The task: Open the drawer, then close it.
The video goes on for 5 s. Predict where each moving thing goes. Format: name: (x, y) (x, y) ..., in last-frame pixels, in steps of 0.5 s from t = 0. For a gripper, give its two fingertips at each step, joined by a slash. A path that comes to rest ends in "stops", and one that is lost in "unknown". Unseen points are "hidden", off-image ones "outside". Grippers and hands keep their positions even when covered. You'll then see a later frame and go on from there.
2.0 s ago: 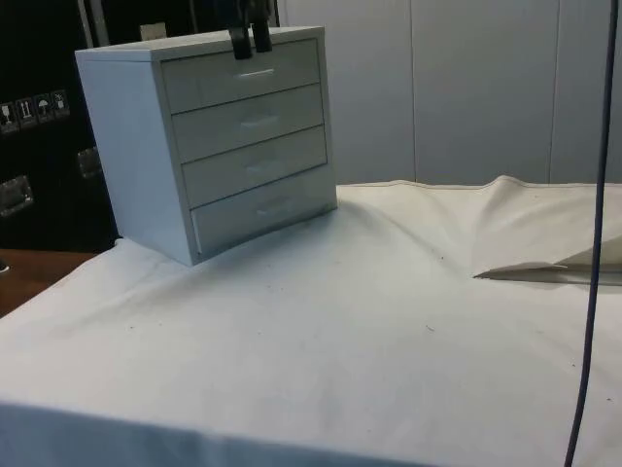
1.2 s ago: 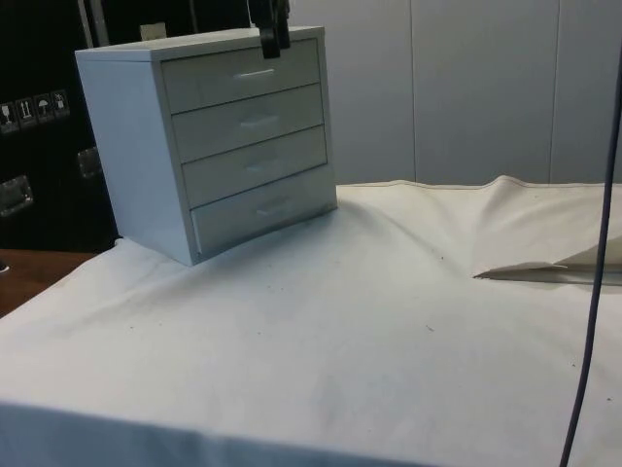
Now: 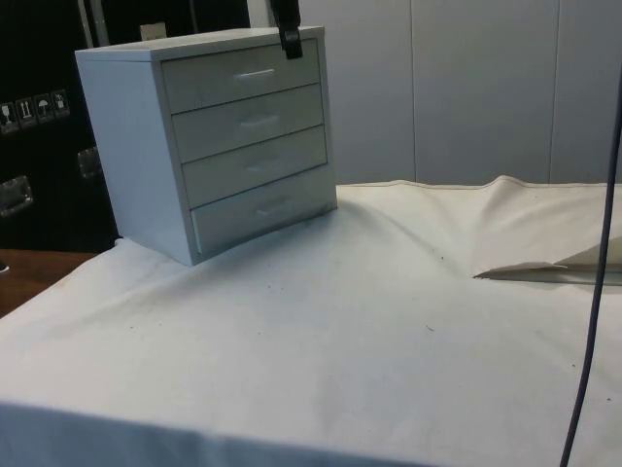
black two-finger gripper: (294, 57)/(289, 49) (300, 55)/(289, 45) (305, 56)/(291, 45) (310, 57)/(293, 45) (315, 58)/(295, 45) (313, 62)/(291, 47) (312, 65)/(285, 50) (306, 65)/(275, 49) (295, 71)/(261, 53) (290, 77)/(256, 57) (288, 84)/(253, 63)

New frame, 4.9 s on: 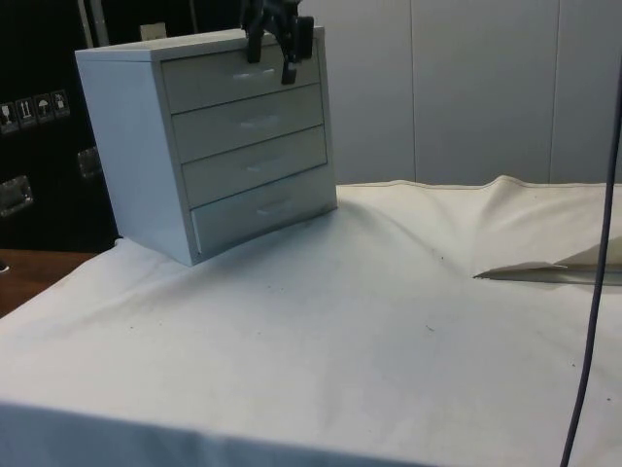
black two-finger gripper: (288, 83)/(253, 61) (288, 90)/(253, 68) (287, 92)/(253, 69) (287, 92)/(253, 69) (287, 92)/(253, 69) (285, 89)/(251, 66) (284, 81)/(249, 59) (288, 85)/(251, 61) (286, 91)/(250, 66) (284, 95)/(250, 70) (280, 102)/(254, 77)

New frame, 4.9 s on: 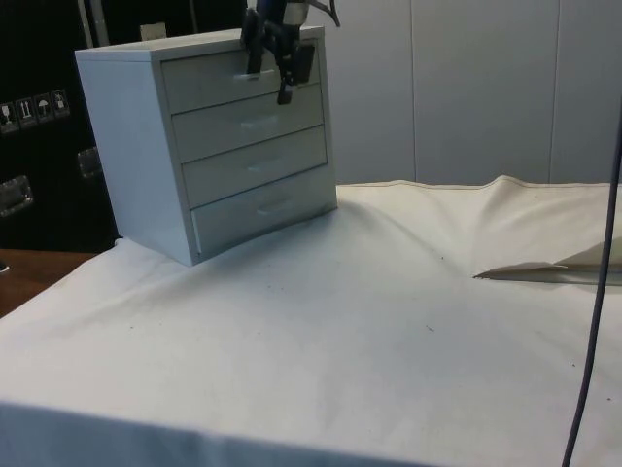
white metal drawer: (241, 75) (244, 78) (249, 76) (255, 75) (262, 78) (270, 82) (276, 86) (277, 97) (276, 104) stops
black two-finger gripper: (283, 103)/(253, 75) (270, 98)/(258, 86) (271, 89)/(265, 85) (284, 87)/(278, 83) (299, 91)/(293, 87) (316, 97)/(310, 92) (329, 103)/(322, 98) (340, 109)/(319, 93) (354, 118)/(319, 94) (369, 129)/(325, 102) (384, 139)/(331, 109)

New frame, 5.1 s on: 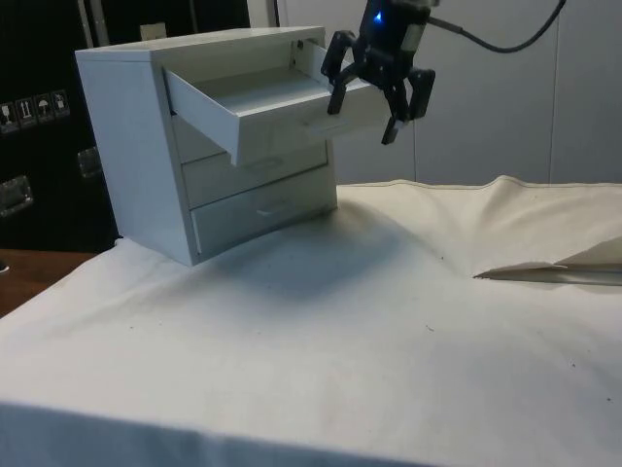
black two-finger gripper: (387, 143)/(332, 113) (391, 148)/(336, 119) (395, 151)/(338, 124) (397, 151)/(339, 125) (397, 151)/(339, 125) (395, 154)/(342, 128) (385, 153)/(350, 137) (366, 145)/(361, 143) (356, 139)/(351, 137) (352, 131)/(347, 129) (348, 127)/(343, 124)

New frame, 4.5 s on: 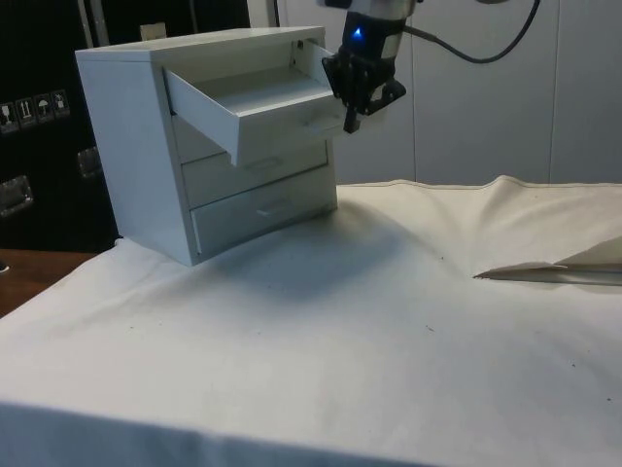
white metal drawer: (276, 104) (276, 104) (276, 104) (276, 104) (275, 104) (273, 102) (270, 97) (267, 90) (264, 85) (259, 80) (254, 78)
black two-finger gripper: (352, 131)/(347, 129) (348, 127)/(343, 125) (345, 122)/(340, 120) (339, 118)/(334, 115) (333, 114)/(328, 111) (328, 111)/(324, 108) (322, 103)/(317, 99) (315, 90)/(309, 87) (308, 80)/(303, 77) (297, 74)/(292, 71) (284, 71)/(279, 68)

